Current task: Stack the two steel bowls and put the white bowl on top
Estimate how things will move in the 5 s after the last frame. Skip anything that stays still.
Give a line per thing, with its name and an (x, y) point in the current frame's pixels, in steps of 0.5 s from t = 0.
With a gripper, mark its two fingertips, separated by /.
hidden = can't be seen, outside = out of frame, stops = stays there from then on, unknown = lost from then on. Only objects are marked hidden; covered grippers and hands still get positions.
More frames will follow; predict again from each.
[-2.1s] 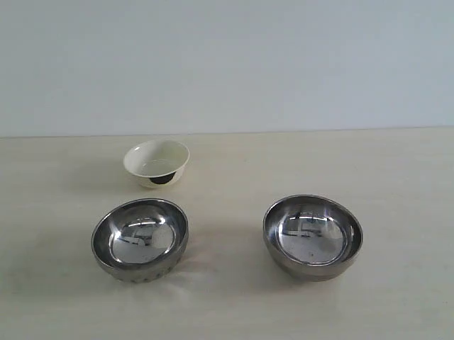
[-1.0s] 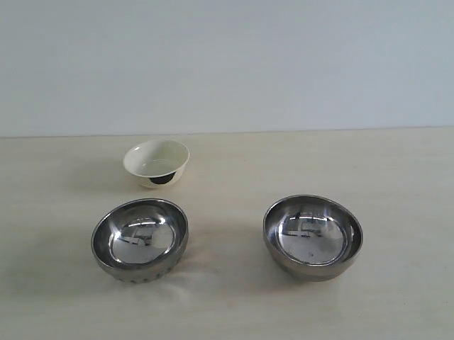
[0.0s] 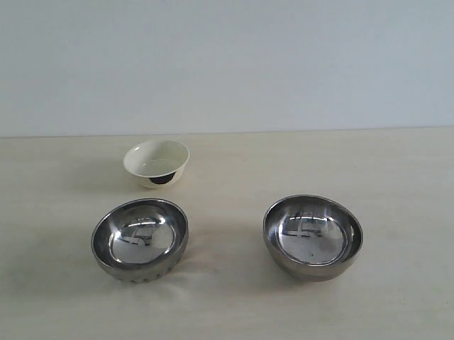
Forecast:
robot's right gripper: outside outside outside outside (381, 145)/(409, 151) (354, 173)/(381, 179) (358, 180)/(387, 185) (365, 192)/(394, 197) (368, 202)/(397, 207) (358, 225)/(386, 229) (326, 222)/(353, 225)

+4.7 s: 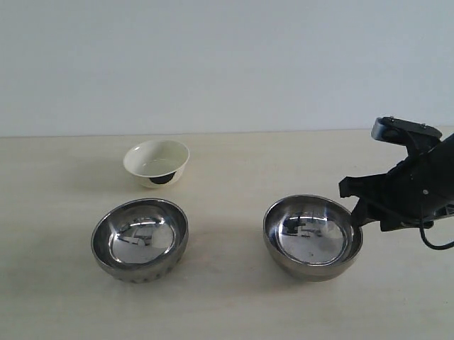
smooth steel bowl: (313, 237) (312, 237) (312, 237) (311, 237) (309, 239) (307, 232) (291, 222) (273, 222) (268, 229) (266, 237) (267, 243)
robot's right gripper: (352, 221)/(379, 226) (322, 221)/(348, 224) (347, 212)/(375, 211) (341, 248)/(366, 247) (348, 243)/(350, 243) (349, 233)/(350, 233) (321, 221)/(322, 221) (304, 219)/(305, 219) (303, 234)/(304, 234) (301, 240)/(302, 240) (288, 239)/(316, 242)

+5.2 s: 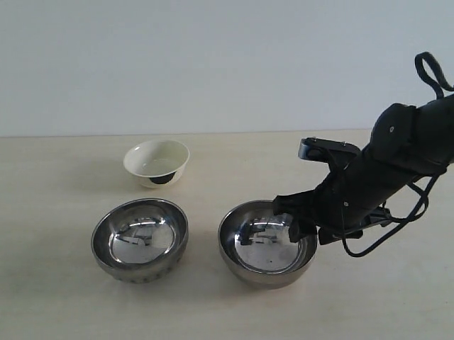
robot's right gripper: (289, 239)/(317, 242) (318, 200)/(348, 198) (367, 195)/(368, 195) (433, 204)/(433, 204) (434, 202)/(434, 202) outside outside outside outside outside outside

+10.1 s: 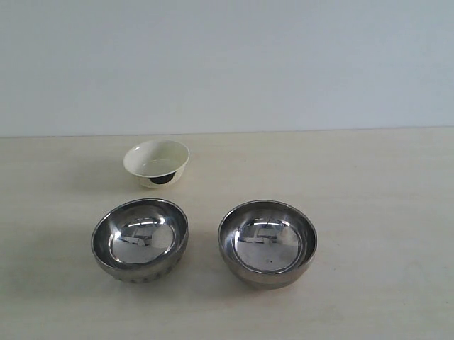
robot's left gripper: outside outside outside outside outside/(8, 225) outside/(44, 232) (15, 257)/(62, 241) (39, 258)/(83, 255) (48, 238)/(94, 239) (81, 249)/(122, 247) (98, 249)/(112, 248)

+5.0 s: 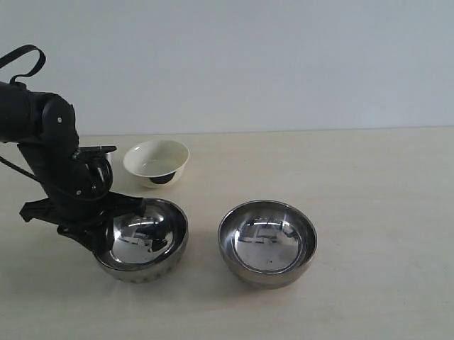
steel bowl with dimpled base: (140, 240) (130, 231) (131, 221) (176, 205) (221, 189) (248, 200) (255, 217) (261, 229) (265, 229) (267, 235) (270, 240)
robot's left gripper: (98, 249)/(112, 248) (96, 251)/(99, 251) (86, 218)/(90, 218) (147, 198)/(150, 197) (180, 196)/(183, 195) (215, 209)/(218, 209) (218, 220)/(221, 219) (224, 232)/(226, 231) (227, 232)/(230, 232) (227, 232)/(230, 232) (221, 234)/(251, 231)

